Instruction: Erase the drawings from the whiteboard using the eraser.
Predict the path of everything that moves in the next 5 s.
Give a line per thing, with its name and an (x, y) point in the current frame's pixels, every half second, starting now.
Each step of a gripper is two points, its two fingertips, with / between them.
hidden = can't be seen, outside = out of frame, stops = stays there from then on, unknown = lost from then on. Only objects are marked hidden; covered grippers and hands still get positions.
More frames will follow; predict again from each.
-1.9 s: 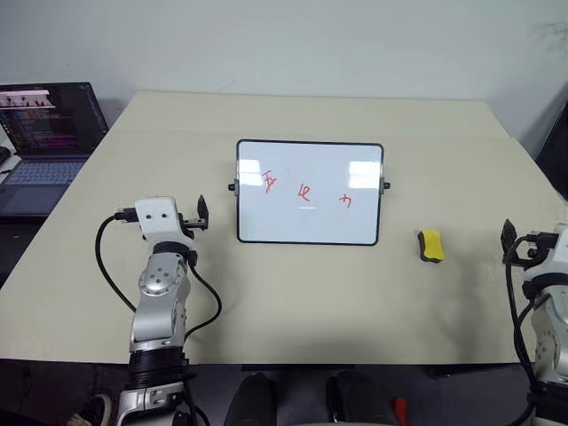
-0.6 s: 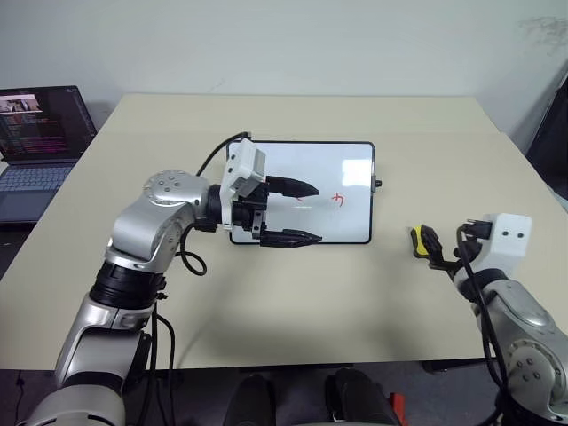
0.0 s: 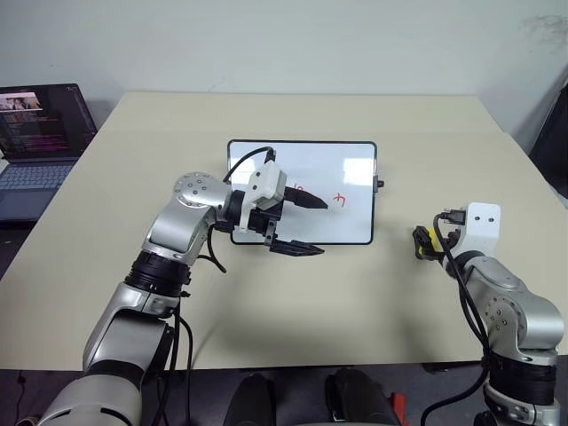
yellow and black eraser: (424, 243) (424, 243) (424, 243) (426, 243) (415, 250) (361, 223) (285, 171) hidden hidden hidden hidden
left gripper: (325, 252)/(328, 207) (328, 253)/(331, 209) (327, 253)/(330, 208) (325, 252)/(329, 207) (308, 233)/(298, 195) (260, 223)/(236, 194) (232, 224)/(205, 199) (244, 223)/(219, 197) (244, 225)/(218, 201) stops
right gripper: (414, 228)/(462, 227) (411, 228)/(458, 227) (406, 230)/(453, 229) (413, 231)/(439, 230) (400, 245)/(421, 238) (343, 222)/(364, 211) (271, 176)/(286, 159) (257, 176)/(265, 158) (261, 190)/(266, 171) (262, 197)/(265, 178) (265, 191)/(268, 172)

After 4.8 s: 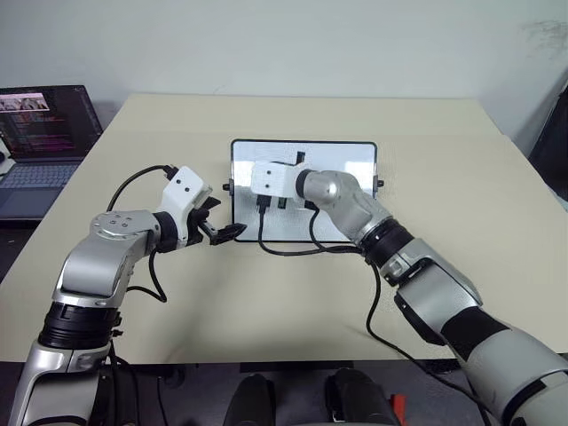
left gripper: (247, 225)/(221, 201) (248, 226)/(222, 202) (249, 226)/(223, 202) (249, 226)/(224, 202) (249, 226)/(224, 202) (252, 229)/(226, 205) (258, 229)/(233, 205) (264, 230)/(240, 206) (268, 232)/(245, 208) (269, 236)/(246, 211) (270, 239)/(247, 214)
right gripper: (264, 190)/(268, 171) (265, 192)/(269, 173) (265, 191)/(269, 173) (264, 189)/(269, 171) (262, 197)/(265, 179) (266, 199)/(269, 180) (299, 212)/(308, 195) (335, 227)/(351, 212) (333, 228)/(350, 212) (319, 217)/(331, 200) (304, 207)/(312, 189)

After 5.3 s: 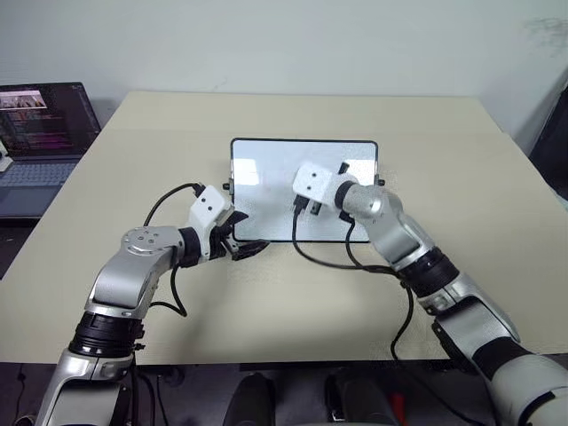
yellow and black eraser: hidden hidden hidden hidden hidden hidden (317, 200) (359, 241) (360, 236) (351, 217) hidden
left gripper: (271, 242)/(248, 217) (271, 246)/(248, 220) (272, 246)/(250, 220) (272, 246)/(250, 220) (272, 246)/(250, 220) (273, 245)/(251, 219) (278, 244)/(258, 218) (296, 239)/(277, 211) (303, 241)/(285, 213) stops
right gripper: (301, 190)/(310, 172) (306, 213)/(311, 194) (307, 196)/(315, 178) (304, 187)/(313, 170) (295, 207)/(303, 189) (297, 198)/(307, 181) (301, 202)/(316, 187) (339, 241)/(357, 227) (342, 235)/(360, 221) (339, 218)/(354, 203) (347, 195)/(359, 179)

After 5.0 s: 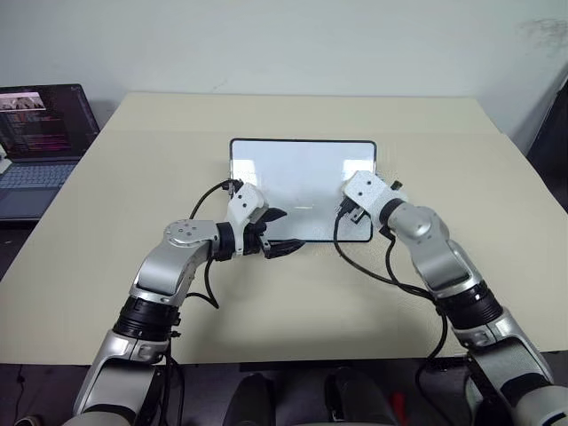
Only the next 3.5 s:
yellow and black eraser: hidden (350, 217) (348, 204) (356, 197) (408, 214) (427, 241) (424, 241) (423, 245)
left gripper: (305, 242)/(288, 214) (306, 243)/(288, 215) (306, 245)/(288, 217) (309, 243)/(291, 215) (327, 236)/(310, 202) (357, 254)/(346, 214) (366, 264)/(359, 224) (363, 262)/(356, 223)
right gripper: (347, 195)/(359, 179) (340, 219)/(351, 203) (339, 206)/(351, 190) (345, 198)/(360, 183) (391, 211)/(414, 202) (414, 234)/(436, 229) (407, 233)/(438, 226) (400, 234)/(446, 226)

